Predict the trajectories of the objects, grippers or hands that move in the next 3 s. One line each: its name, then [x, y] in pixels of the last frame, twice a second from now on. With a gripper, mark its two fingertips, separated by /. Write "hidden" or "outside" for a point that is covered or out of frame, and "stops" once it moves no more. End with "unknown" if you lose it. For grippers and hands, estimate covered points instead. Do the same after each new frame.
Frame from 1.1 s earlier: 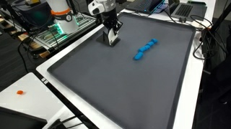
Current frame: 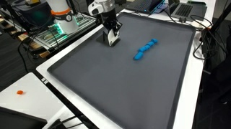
gripper: [115, 35]/[116, 36] [115, 36]/[116, 36] [116, 36]/[116, 36] [113, 36]/[118, 37] [104, 30]/[118, 32] [106, 19]/[123, 17] [116, 14]/[131, 8]

